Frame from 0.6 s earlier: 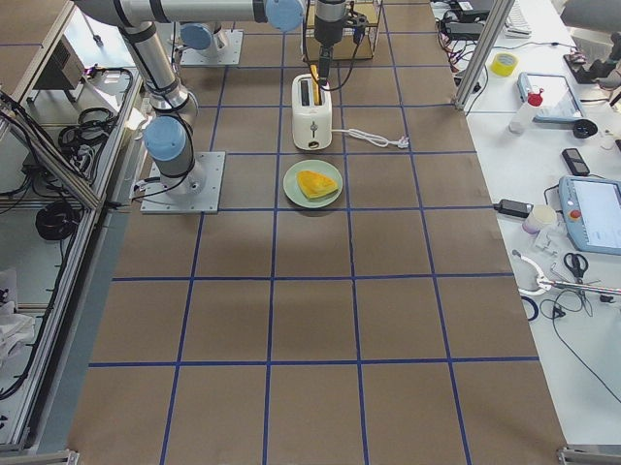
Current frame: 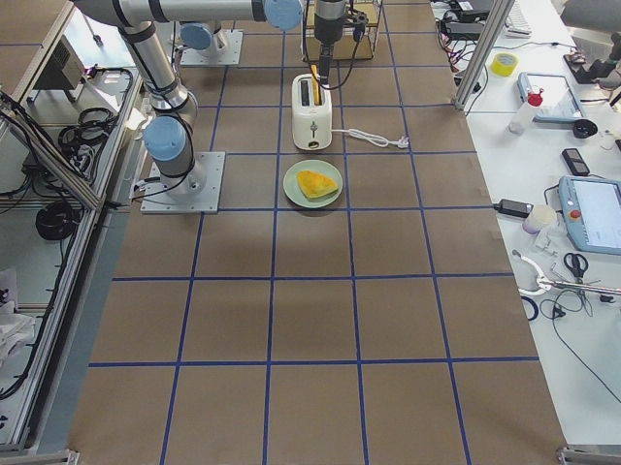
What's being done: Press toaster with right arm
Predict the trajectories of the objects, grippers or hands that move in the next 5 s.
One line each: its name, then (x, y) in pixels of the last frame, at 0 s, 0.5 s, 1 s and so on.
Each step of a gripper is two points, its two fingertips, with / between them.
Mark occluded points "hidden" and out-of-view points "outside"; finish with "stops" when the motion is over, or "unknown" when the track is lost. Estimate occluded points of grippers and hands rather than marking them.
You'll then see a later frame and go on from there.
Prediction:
robot's right gripper: (327, 65)/(324, 84) (329, 63)/(326, 82) (330, 65)/(326, 84) (329, 66)/(326, 85) (330, 67)/(326, 85) (331, 68)/(327, 87) (331, 74)/(328, 92) (331, 90)/(330, 98) (327, 106)/(327, 106) (321, 112)/(321, 112) (315, 120)/(315, 120)

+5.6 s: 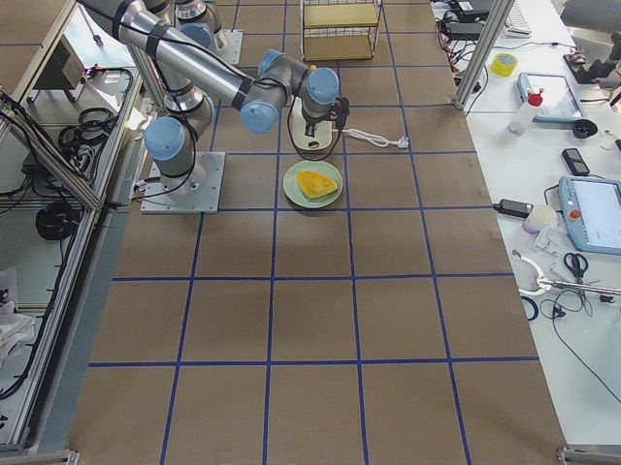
robot's right gripper: (310, 124)/(310, 124) (309, 126)/(309, 126) (309, 128)/(309, 129) (310, 131)/(310, 131) (311, 132)/(311, 132) (311, 133)/(311, 133) (311, 131)/(311, 131) (311, 121)/(311, 121) (314, 120)/(312, 127) (324, 98)/(316, 119) (325, 77)/(318, 96)

